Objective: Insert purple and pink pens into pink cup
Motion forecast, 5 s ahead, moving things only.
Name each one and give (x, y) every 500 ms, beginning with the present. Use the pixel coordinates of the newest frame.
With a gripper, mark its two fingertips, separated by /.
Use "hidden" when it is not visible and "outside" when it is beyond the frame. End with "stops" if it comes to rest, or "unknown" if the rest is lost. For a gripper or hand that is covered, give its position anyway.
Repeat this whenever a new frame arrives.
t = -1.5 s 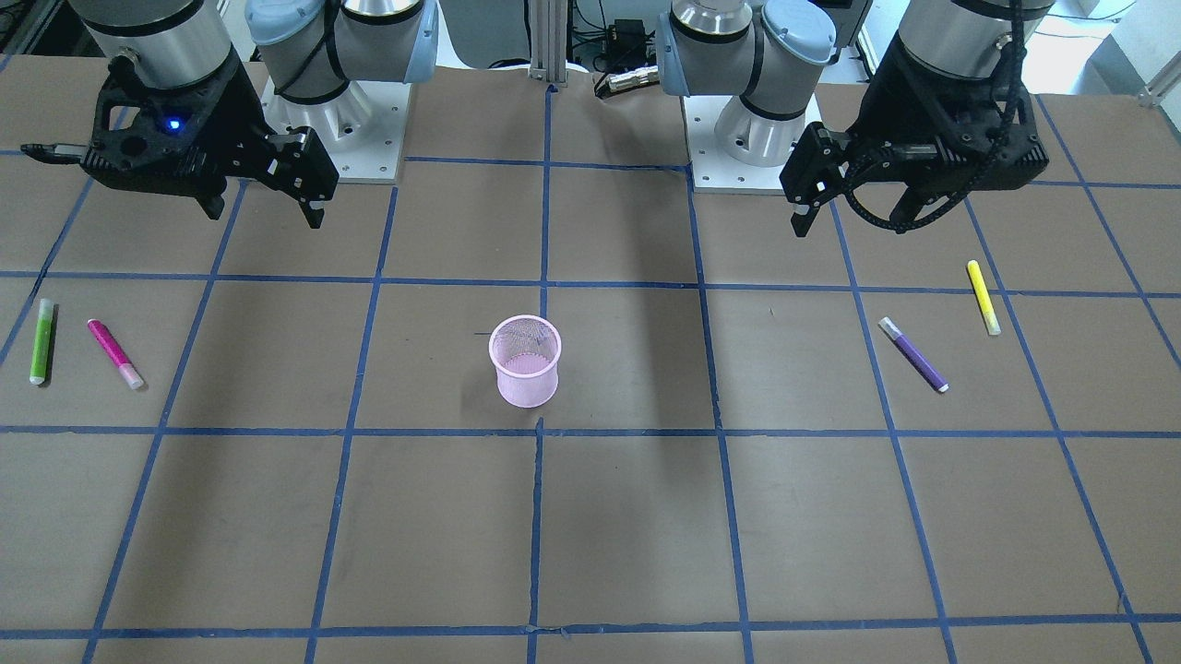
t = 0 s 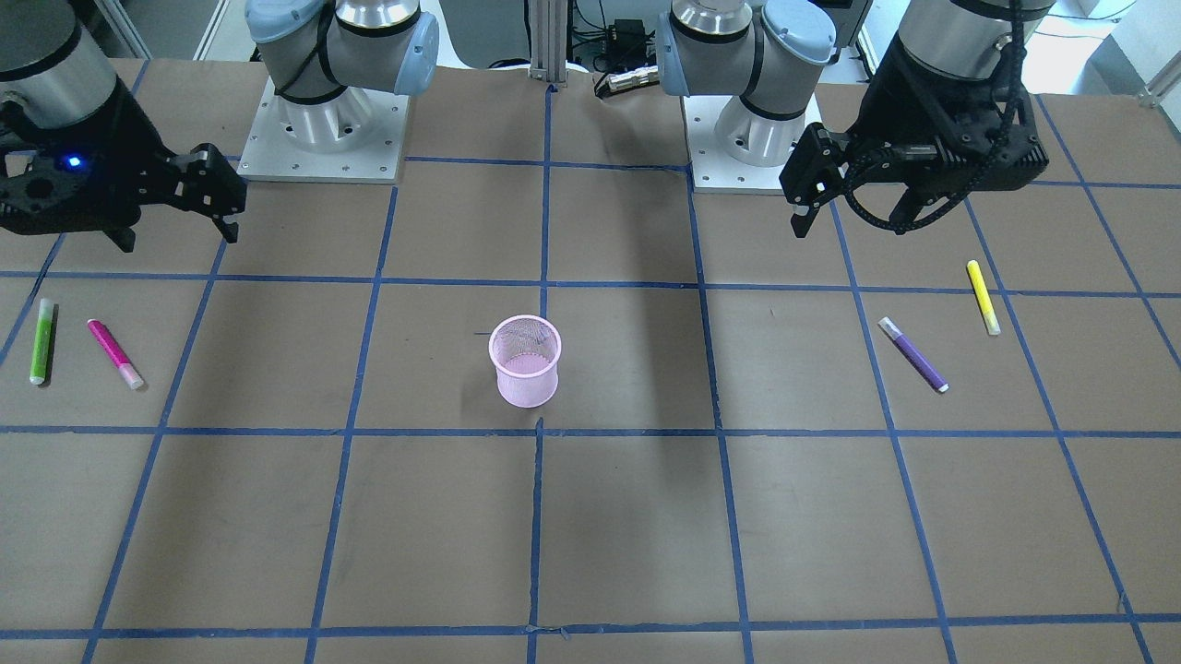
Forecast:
pink pen: (116, 354) (116, 354) (116, 354) (116, 354) (116, 354) (116, 354) (116, 351) (116, 347) (123, 348) (145, 358) (167, 368)
robot's right gripper: (233, 236)/(138, 244) (156, 239)/(64, 260) (89, 271)/(1, 305) (78, 290)/(7, 331) (102, 314)/(37, 355) (118, 316)/(55, 356) (129, 320)/(73, 358) (118, 332)/(96, 348) (107, 327)/(95, 336) (89, 321)/(76, 329) (119, 335)/(103, 343)

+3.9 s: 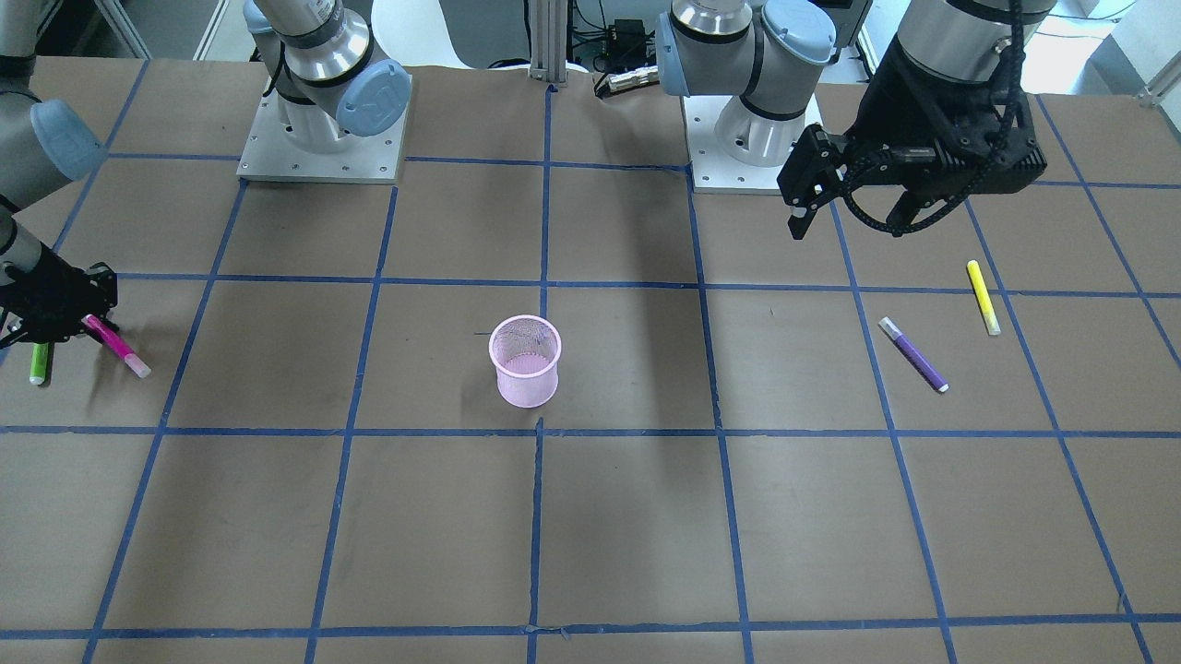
pink pen: (116, 345) (138, 355) (160, 365) (200, 368) (295, 348) (388, 328) (439, 313) (471, 309) (495, 310) (505, 313) (514, 330)
robot's left gripper: (887, 231)/(797, 233) (886, 231)/(797, 233) (886, 232)/(797, 234) (887, 231)/(797, 233) (891, 231)/(798, 228) (890, 233)/(798, 229) (892, 233)/(800, 229) (888, 239)/(798, 236) (883, 244)/(794, 241) (899, 246)/(811, 243) (957, 270)/(875, 266)
robot's right gripper: (113, 330)/(100, 339) (95, 320)/(82, 328) (95, 333)/(80, 341) (207, 327)/(191, 334) (301, 300)/(285, 305) (361, 292)/(348, 301) (421, 293)/(413, 304) (453, 291)/(447, 301) (472, 293)/(467, 303) (483, 295)/(478, 305) (492, 280)/(475, 316)

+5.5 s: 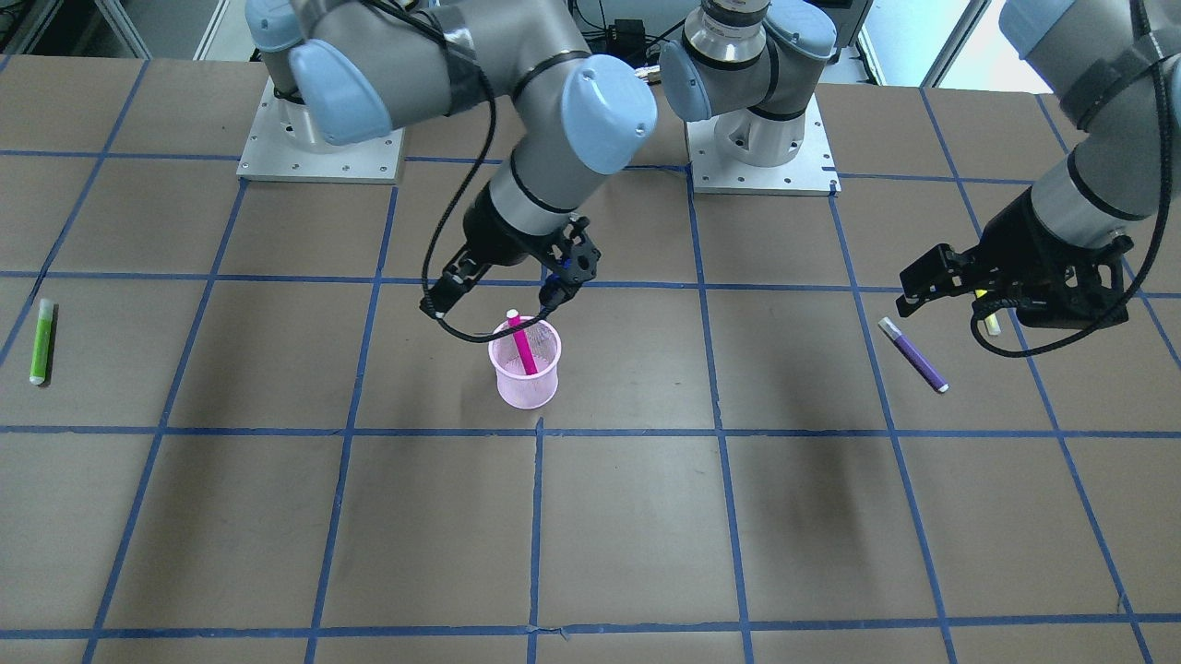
robot's left gripper: (971, 311)/(901, 309) (977, 331)/(913, 334) (994, 346)/(938, 358) (975, 355)/(925, 375) (970, 356)/(925, 380) (962, 349)/(920, 375) (958, 352)/(918, 378) (949, 357)/(911, 381) (931, 368)/(916, 377) (931, 374)/(924, 379) (942, 390)/(933, 395)
robot's right gripper: (470, 263)/(431, 310) (364, 248)/(285, 286) (279, 242)/(180, 262) (313, 242)/(221, 244) (379, 235)/(292, 233) (377, 235)/(290, 231) (341, 232)/(253, 222) stops

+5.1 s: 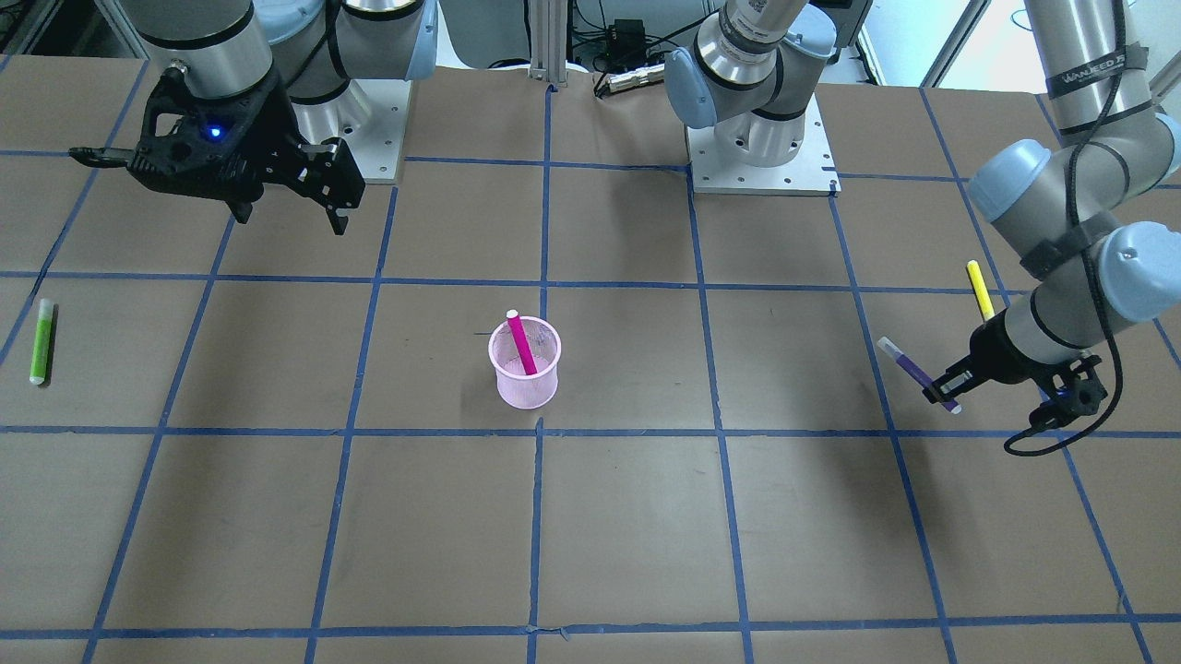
purple pen: (919, 374) (869, 381) (795, 375) (706, 360) (624, 343) (587, 328) (550, 313) (547, 315) (546, 319) (538, 337) (530, 354)
robot's left gripper: (936, 392)/(927, 397) (894, 396)/(884, 403) (818, 398)/(807, 404) (725, 377)/(712, 381) (628, 356)/(613, 359) (570, 335)/(555, 338) (551, 330)/(535, 333) (551, 337)/(535, 341) stops

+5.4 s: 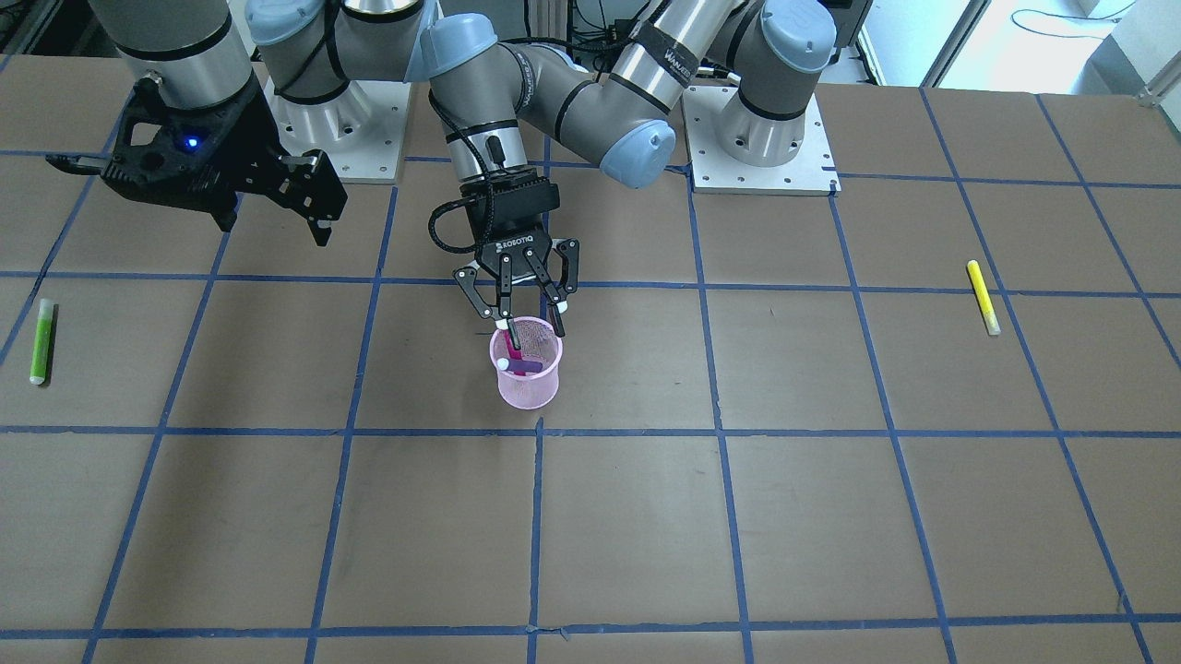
robot's left gripper: (549, 342)/(526, 349) (562, 315)/(484, 332) (572, 312)/(488, 321) (664, 291)/(572, 303) (782, 282)/(693, 291) (809, 289)/(726, 296) (814, 301)/(729, 307) (820, 283)/(731, 283) stops

